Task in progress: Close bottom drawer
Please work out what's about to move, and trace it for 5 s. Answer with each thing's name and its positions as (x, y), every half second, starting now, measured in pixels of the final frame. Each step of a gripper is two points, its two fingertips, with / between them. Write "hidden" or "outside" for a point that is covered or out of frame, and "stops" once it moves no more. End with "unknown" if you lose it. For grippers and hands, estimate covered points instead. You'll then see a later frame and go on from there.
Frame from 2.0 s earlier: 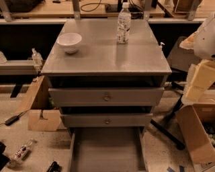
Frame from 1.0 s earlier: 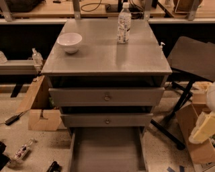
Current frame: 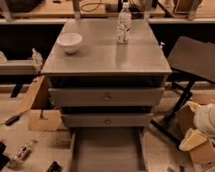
white gripper with yellow fingers: (187, 102)/(180, 148) (179, 115)/(171, 156) (172, 126)/(164, 161) (167, 137)/(157, 168) (166, 141)/(156, 171) (162, 156)/(153, 171) outside outside outside outside outside

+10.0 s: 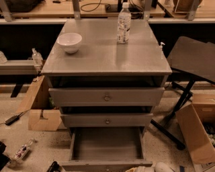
gray bottom drawer: (107, 149) (107, 148) (106, 146) (107, 144) (107, 142) (107, 141) (107, 140) (107, 139) stops
white gripper with yellow fingers: (126, 171)/(126, 171) (123, 168)/(123, 170) (123, 164)/(123, 166) (124, 160)/(124, 162) (124, 155)/(124, 157) (124, 153)/(124, 154) (124, 150)/(124, 152) (124, 149)/(124, 151) (124, 148)/(124, 149) stops

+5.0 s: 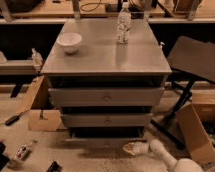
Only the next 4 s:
white gripper with yellow fingers: (123, 146)/(123, 148) (123, 146)/(122, 150) (123, 145)/(122, 157) (123, 145)/(122, 160) (122, 145)/(120, 153) (121, 147)/(121, 150) (120, 147)/(120, 149) (120, 144)/(120, 146) (121, 140)/(120, 142)

